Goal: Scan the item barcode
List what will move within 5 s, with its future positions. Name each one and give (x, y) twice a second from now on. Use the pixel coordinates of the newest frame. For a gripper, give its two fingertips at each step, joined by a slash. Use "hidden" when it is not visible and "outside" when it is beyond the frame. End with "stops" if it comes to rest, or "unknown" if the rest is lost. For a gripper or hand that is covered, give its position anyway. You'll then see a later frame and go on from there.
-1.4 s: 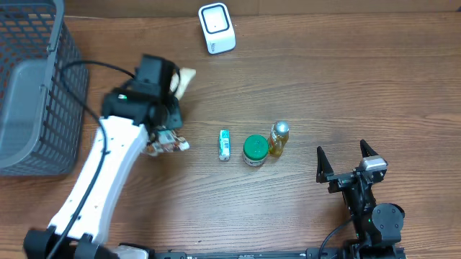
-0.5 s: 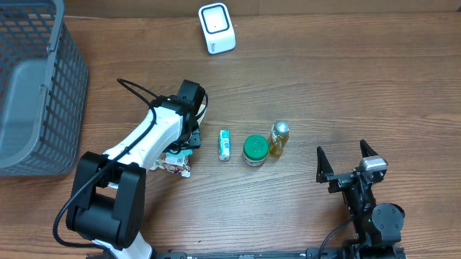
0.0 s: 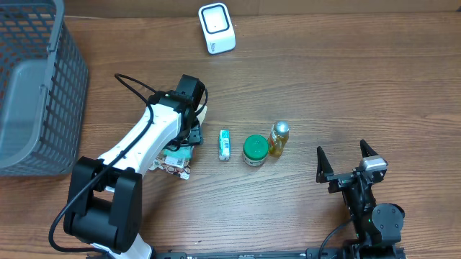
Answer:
beige and brown snack pouch: (178, 140) (175, 140) (172, 140) (171, 140) (171, 140) (170, 140) (167, 140) (163, 140) (164, 141) (179, 145) (188, 147)
teal soft packet: (180, 141) (178, 140) (175, 139) (174, 139) (174, 139) (173, 139) (172, 136) (162, 126) (141, 138) (150, 145) (145, 145)
robot's left gripper: (167, 143)/(189, 140) (163, 142)/(183, 141) (163, 139)/(183, 138) (147, 135)/(173, 133) (158, 135)/(176, 134) (162, 142)/(178, 142) (168, 143)/(172, 143) (164, 127)/(165, 127) (133, 140)/(135, 139) (152, 149)/(153, 149) (144, 146)/(145, 145)

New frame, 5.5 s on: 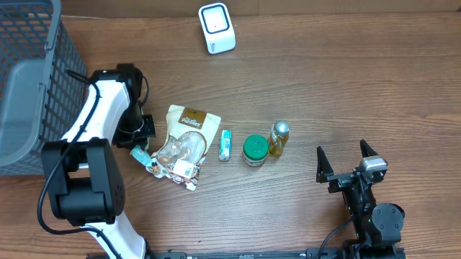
beige and brown snack pouch: (186, 147) (201, 148) (205, 148) (209, 148) (211, 152) (210, 154) (210, 154) (210, 154) (210, 154) (209, 155) (207, 157)
teal soft packet: (141, 149) (169, 152) (168, 156) (168, 160) (166, 169) (177, 142) (199, 128) (205, 138) (207, 141) stops
small teal and white box: (225, 145) (228, 145) (232, 147) (236, 148) stops
robot's left gripper: (140, 150)/(141, 149) (168, 155)/(170, 155) (173, 147)/(175, 146) (165, 152)/(167, 152) (169, 172)/(171, 172) (171, 136)/(173, 136) (202, 135)/(203, 135) (205, 146)/(207, 146) (200, 150)/(209, 148) (194, 152)/(205, 149) (171, 142)/(189, 140)

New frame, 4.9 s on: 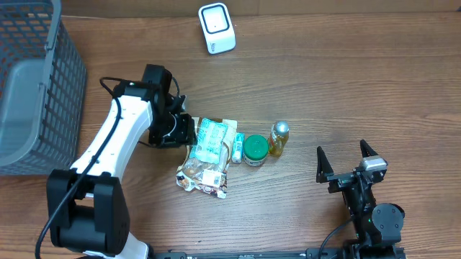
robot's left gripper: (179, 145)/(195, 142) (127, 137)/(163, 132) (123, 136)/(158, 131) stops
robot's right gripper: (321, 148)/(359, 141) (321, 148)/(359, 141) (321, 148)/(359, 141) (321, 148)/(359, 141) (321, 148)/(359, 141) (321, 148)/(359, 141) (325, 145)/(364, 139) (348, 141)/(396, 134) (358, 126)/(410, 116) (318, 117)/(356, 113) (301, 119)/(333, 119)

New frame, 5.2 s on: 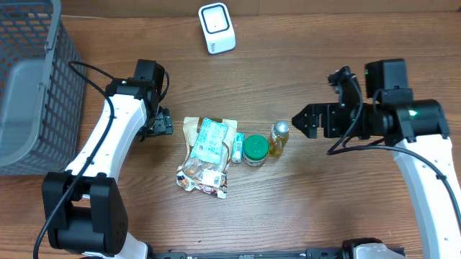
robot's right gripper: (293, 122)/(325, 120) (275, 118)/(309, 114) (260, 118)/(296, 115) (260, 120)/(295, 118) (265, 119)/(291, 118) (262, 120)/(294, 118) (264, 125)/(297, 123) (269, 130)/(296, 128) (273, 131)/(294, 130) (275, 131)/(292, 130) (278, 130)/(290, 129)

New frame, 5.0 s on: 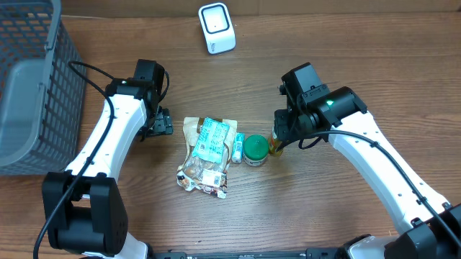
yellow bottle with silver cap: (278, 139) (279, 138) (279, 138) (278, 138) (279, 138) (282, 138) (290, 136) stops
robot's right gripper: (278, 130)/(290, 129) (282, 128)/(295, 127) (280, 126)/(297, 125) (277, 127)/(294, 127) (277, 132)/(293, 132) (279, 129)/(290, 129) (294, 128)/(305, 128) (296, 127)/(305, 127) (289, 129)/(301, 127) (279, 129)/(309, 124) (277, 127)/(314, 122)

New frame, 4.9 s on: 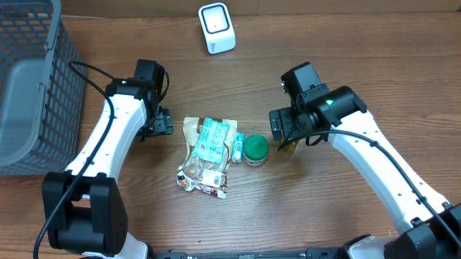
yellow bottle with silver cap: (290, 136) (290, 136) (290, 136) (290, 136) (290, 136) (290, 136) (290, 136) (290, 136) (290, 136) (291, 135) (289, 125)
robot's right gripper: (277, 127)/(314, 122) (276, 129)/(313, 124) (285, 128)/(318, 127) (279, 125)/(314, 124) (282, 127)/(310, 126) (283, 129)/(311, 128) (284, 130)/(310, 129) (283, 133)/(308, 132) (283, 133)/(307, 132) (289, 134)/(303, 134) (291, 120)/(303, 120)

